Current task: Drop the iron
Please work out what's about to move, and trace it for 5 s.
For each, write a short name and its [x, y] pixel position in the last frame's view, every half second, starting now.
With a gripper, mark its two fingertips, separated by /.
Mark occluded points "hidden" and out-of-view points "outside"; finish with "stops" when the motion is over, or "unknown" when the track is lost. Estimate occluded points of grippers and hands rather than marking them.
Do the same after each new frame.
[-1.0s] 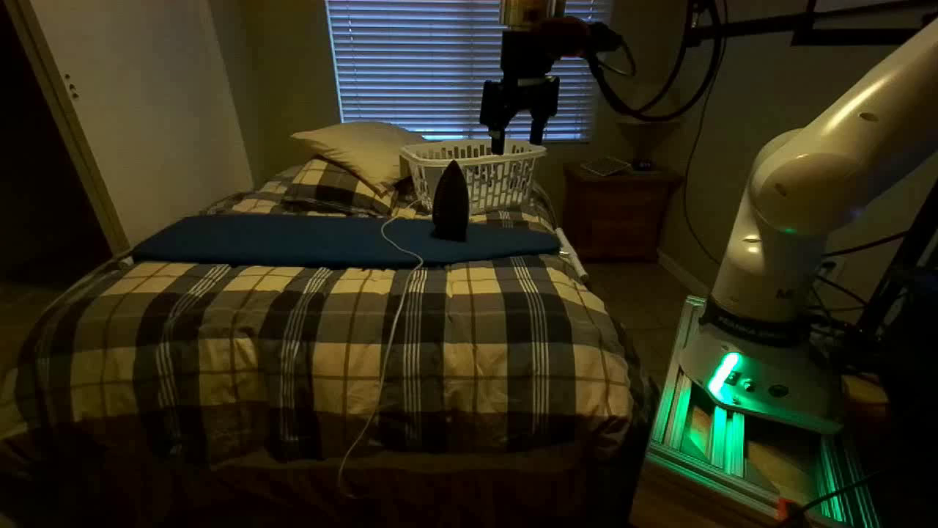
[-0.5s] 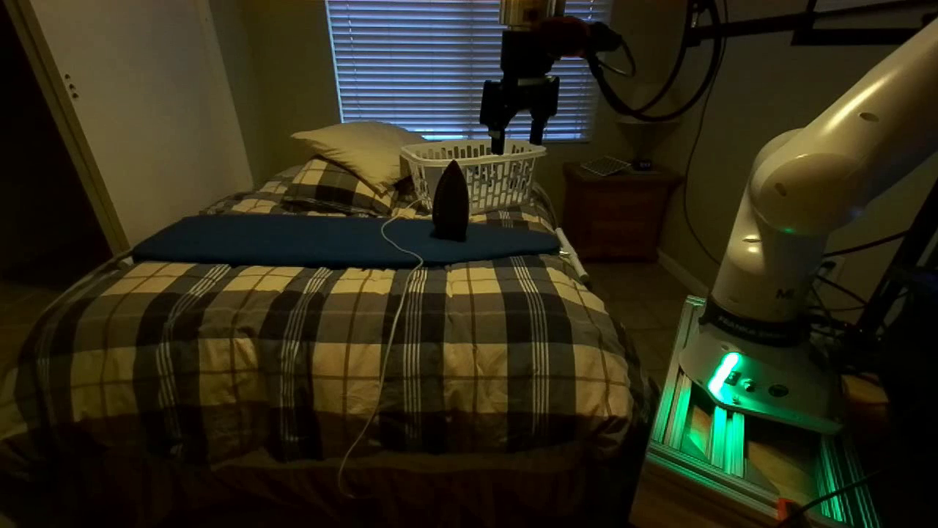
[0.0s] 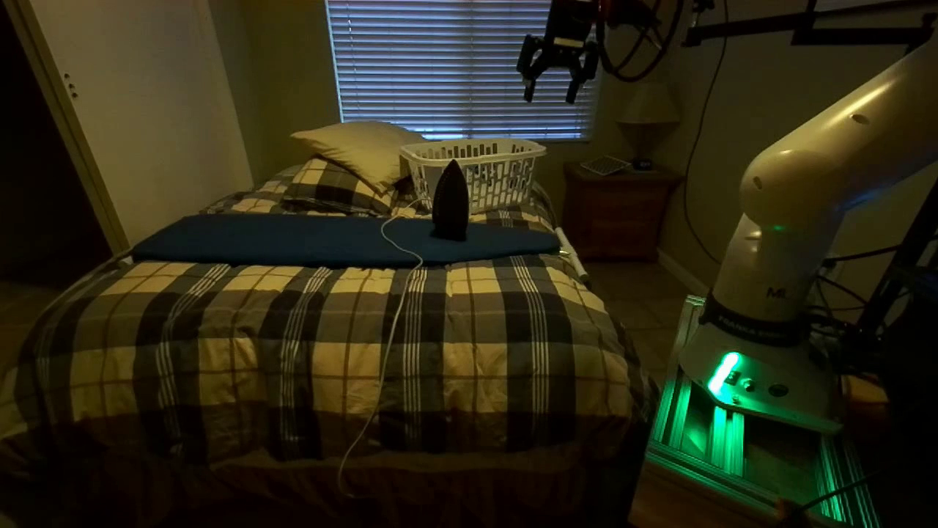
gripper: [567, 103]/[528, 102] [563, 80]/[524, 78] [562, 80]/[524, 78] [563, 52]/[528, 44] [550, 73]/[518, 74] [537, 83]/[506, 85] [537, 82]/[506, 84] [528, 101]/[499, 101] [513, 119]/[486, 121] [500, 135]/[474, 140] [485, 141]/[460, 143]

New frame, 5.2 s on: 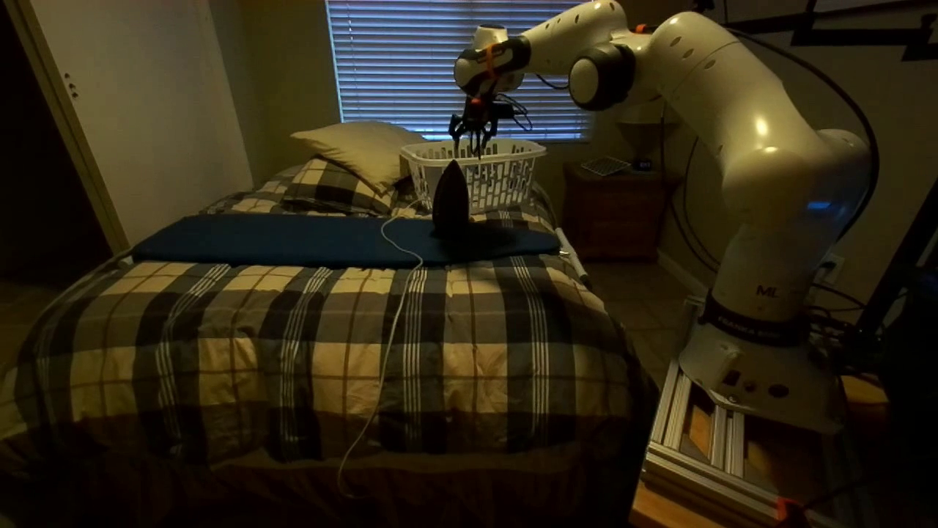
gripper: [483, 147]/[458, 148] [481, 157]/[456, 158] [475, 166]/[451, 166] [474, 168]/[452, 167] [476, 170]/[451, 168] [470, 169]/[445, 164] [470, 176]/[446, 171] [468, 180]/[448, 176] stops

